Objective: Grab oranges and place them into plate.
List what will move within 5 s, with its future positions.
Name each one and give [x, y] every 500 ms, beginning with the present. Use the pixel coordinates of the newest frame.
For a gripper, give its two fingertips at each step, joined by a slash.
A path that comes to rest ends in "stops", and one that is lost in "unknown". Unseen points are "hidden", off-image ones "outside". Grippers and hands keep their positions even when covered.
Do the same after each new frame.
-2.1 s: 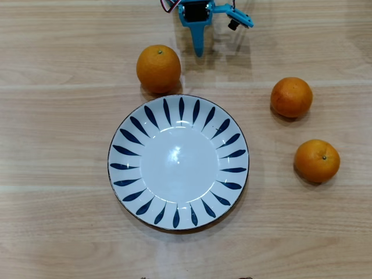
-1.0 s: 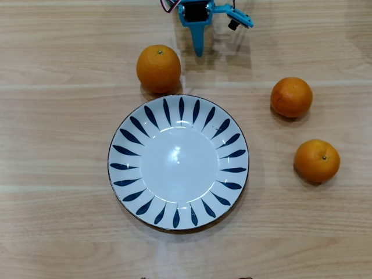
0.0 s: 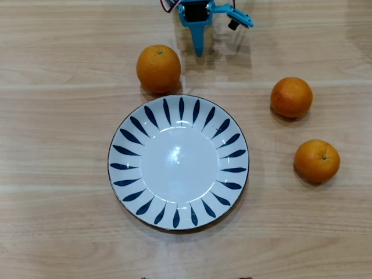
gripper: [198, 58]/[198, 58] [192, 58]/[192, 58] [190, 50]/[190, 50] [190, 32]/[190, 32] [192, 30]/[192, 30] [190, 10]/[190, 10] [189, 18]/[188, 18] [188, 30]/[181, 30] [185, 42]/[148, 44] [185, 61]/[146, 60] [181, 71]/[145, 69]

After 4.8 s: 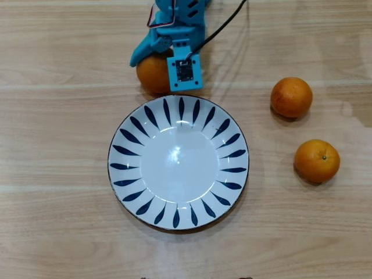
large orange: [159, 69] [159, 69] [158, 65] [164, 72] [181, 100] [167, 149] [155, 183] [155, 124] [138, 156] [141, 149] [140, 147]
gripper: [184, 70]/[147, 68] [179, 71]/[148, 68] [178, 69]/[150, 66] [183, 63]/[150, 63] [201, 97]/[168, 99] [202, 105]/[167, 107] [211, 96]/[192, 98] [271, 67]/[267, 68] [308, 79]/[303, 81] [309, 80]/[275, 87] [307, 95]/[275, 101]

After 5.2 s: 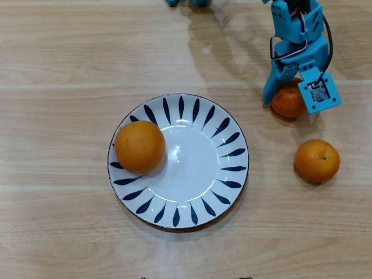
small reddish orange: [292, 98] [294, 99] [278, 114] [223, 126] [205, 132] stops
gripper: [308, 97]/[276, 103] [308, 98]/[287, 102] [297, 115]/[275, 121] [226, 132]/[202, 135] [233, 125]/[190, 132] [298, 99]/[269, 111] [353, 130]/[314, 151] [349, 149]/[310, 170] [349, 157]/[317, 174] [350, 158]/[324, 172] [349, 159]/[325, 170]

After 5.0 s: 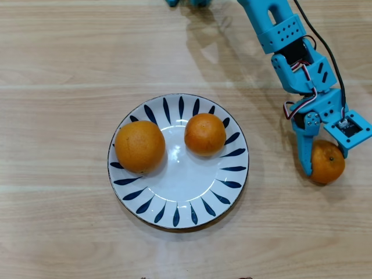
medium orange: [323, 162] [313, 152] [201, 149] [170, 174] [166, 196] [170, 200] stops
gripper: [349, 159]/[325, 170] [343, 153]/[317, 167] [231, 155]/[199, 160] [213, 158]/[166, 163] [224, 132]/[221, 132] [201, 66]/[201, 66] [197, 63]/[197, 63] stops

